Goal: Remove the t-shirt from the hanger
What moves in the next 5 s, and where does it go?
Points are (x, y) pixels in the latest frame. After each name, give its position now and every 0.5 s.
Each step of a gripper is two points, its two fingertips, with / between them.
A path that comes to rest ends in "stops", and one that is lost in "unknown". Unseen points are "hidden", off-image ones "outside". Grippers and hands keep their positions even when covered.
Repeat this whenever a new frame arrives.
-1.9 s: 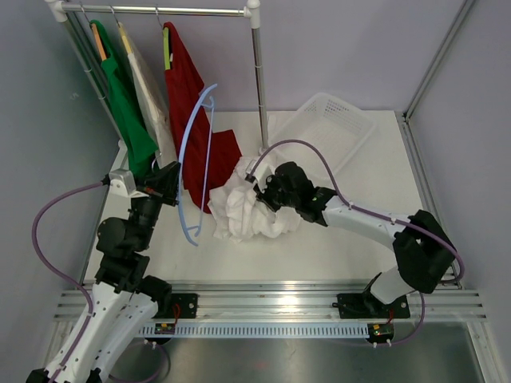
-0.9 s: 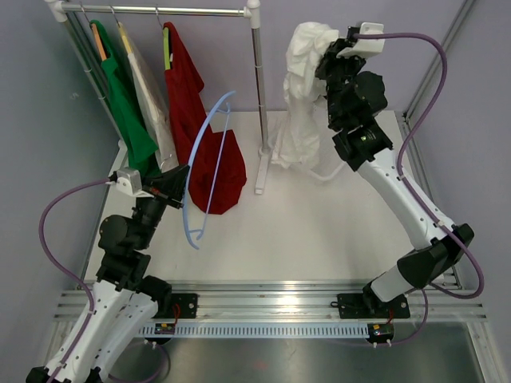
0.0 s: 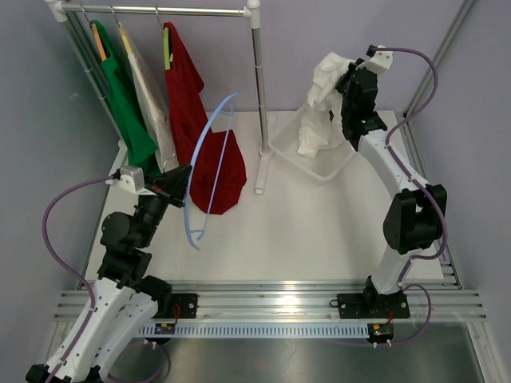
white t-shirt: (326, 110) (325, 119) (324, 127) (324, 132) stops
light blue hanger: (204, 168) (206, 168) (208, 169) (212, 158) (217, 128) (222, 103) (227, 92) (226, 84) (228, 79) (229, 75) (233, 71)
robot's left gripper: (190, 164)/(190, 164) (195, 164)/(195, 164) (197, 157)/(197, 157) (199, 152)/(200, 152) (202, 108)/(202, 108) (218, 77)/(218, 77) (224, 68)/(224, 68) (220, 40)/(220, 40) (229, 36)/(230, 36) (231, 36)/(232, 36) (232, 21)/(233, 21)
robot's right gripper: (349, 70)/(349, 70) (336, 104)/(339, 106) (333, 105)/(356, 116) (308, 108)/(329, 108) (305, 110)/(326, 109) (311, 111)/(332, 110) (318, 109)/(340, 108) stops

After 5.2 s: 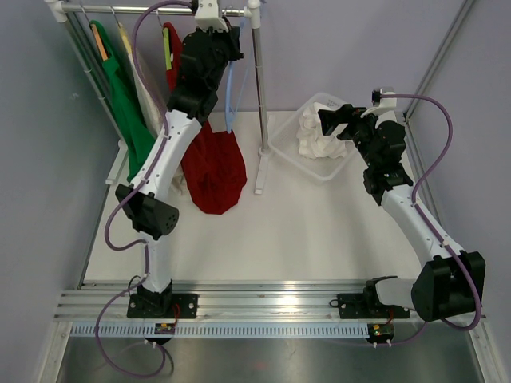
light blue hanger: (236, 69) (239, 66) (243, 65) (246, 64) (241, 73) (249, 73) (248, 73) (248, 73) (246, 73) (242, 73) (241, 73)
robot's left gripper: (237, 28)/(237, 28) (238, 24)/(238, 24) (244, 29)/(244, 29) (247, 30)/(248, 30) (240, 34)/(248, 34) (207, 35)/(238, 34) (161, 27)/(199, 18) (153, 41)/(186, 33) (143, 43)/(166, 34) (151, 45)/(170, 38) (156, 42)/(164, 39)

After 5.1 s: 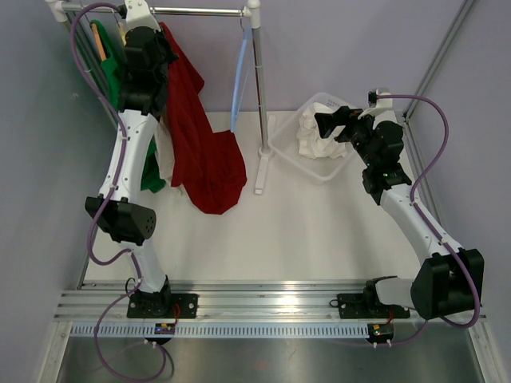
red t-shirt: (200, 135) (200, 134) (201, 143) (201, 157) (201, 172) (202, 201) (204, 212) (208, 215) stops
lime green hanger: (165, 67) (169, 63) (170, 83) (171, 111) (172, 141) (179, 179) (193, 195) (205, 202) (210, 202) stops
robot's left gripper: (159, 40)/(161, 39) (166, 39)/(168, 39) (166, 28)/(168, 28) (180, 46)/(182, 46) (167, 114)/(169, 114) (178, 166)/(180, 166) (197, 190)/(199, 190) (207, 194)/(208, 195) (210, 194)/(212, 195) stops
robot's right gripper: (317, 114)/(340, 113) (317, 114)/(339, 113) (315, 116)/(337, 114) (315, 117)/(337, 115) (314, 118)/(336, 115) (308, 128)/(326, 122) (288, 153)/(302, 141) (272, 173)/(284, 159) (266, 175)/(278, 159) (265, 175)/(277, 159) (250, 182)/(259, 167)

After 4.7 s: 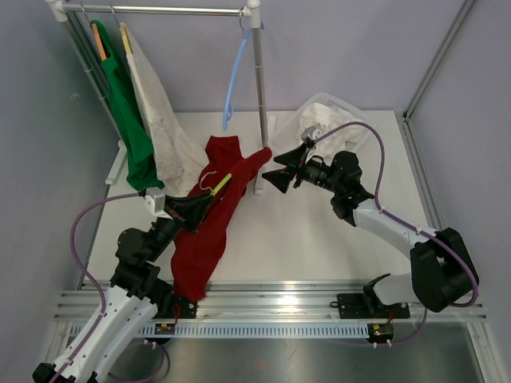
lime green hanger: (210, 201) (210, 199) (210, 197) (210, 196) (210, 196) (209, 196) (209, 199) (208, 203) (208, 207) (208, 214) (207, 215)
robot's left gripper: (211, 194)/(212, 194) (212, 190)/(214, 191) (211, 187)/(212, 188) (210, 188)/(211, 189) (211, 189)/(212, 190) (209, 186)/(211, 187) (211, 191)/(212, 192) (215, 196)/(216, 197) (211, 187)/(215, 190) (214, 181)/(219, 184) (209, 184)/(215, 188)
robot's right gripper: (263, 174)/(274, 158) (241, 183)/(251, 168) (225, 185)/(241, 172) (236, 172)/(236, 172) (234, 175)/(249, 166) (244, 187)/(259, 170) (241, 182)/(255, 162) (231, 179)/(235, 169) (237, 190)/(237, 190) (233, 188)/(233, 188) (227, 188)/(227, 188)

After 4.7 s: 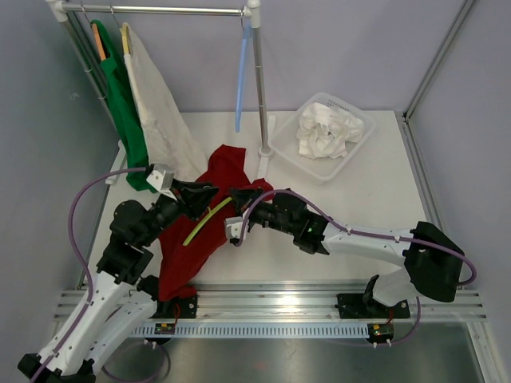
red t-shirt: (203, 219) (205, 217) (206, 216) (206, 216) (207, 215) (207, 215) (208, 216) (210, 216) stops
lime green hanger: (208, 218) (205, 212) (205, 210) (206, 208) (208, 206) (208, 206) (208, 207) (209, 204) (210, 199) stops
robot's right gripper: (228, 191)/(228, 191) (224, 182)/(224, 182) (225, 179)/(225, 179) (226, 177)/(226, 177) (228, 176)/(228, 176) (229, 176)/(229, 176) (229, 185)/(231, 166) (239, 187)/(254, 161) (257, 188)/(280, 161) (251, 185)/(274, 159) (247, 187)/(269, 160)

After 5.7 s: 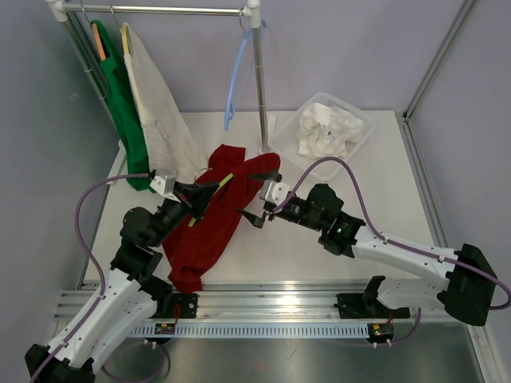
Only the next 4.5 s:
light blue hanger: (240, 73) (239, 73) (241, 73) (241, 73) (243, 73) (245, 73) (246, 73) (248, 73) (250, 73) (252, 73)
robot's right gripper: (235, 206)/(246, 176) (223, 230)/(222, 202) (212, 235)/(209, 208) (202, 224)/(201, 212) (210, 207)/(210, 207) (223, 184)/(223, 184) (234, 180)/(248, 161) (235, 172)/(250, 156) (240, 165)/(245, 160) (257, 153)/(257, 153)

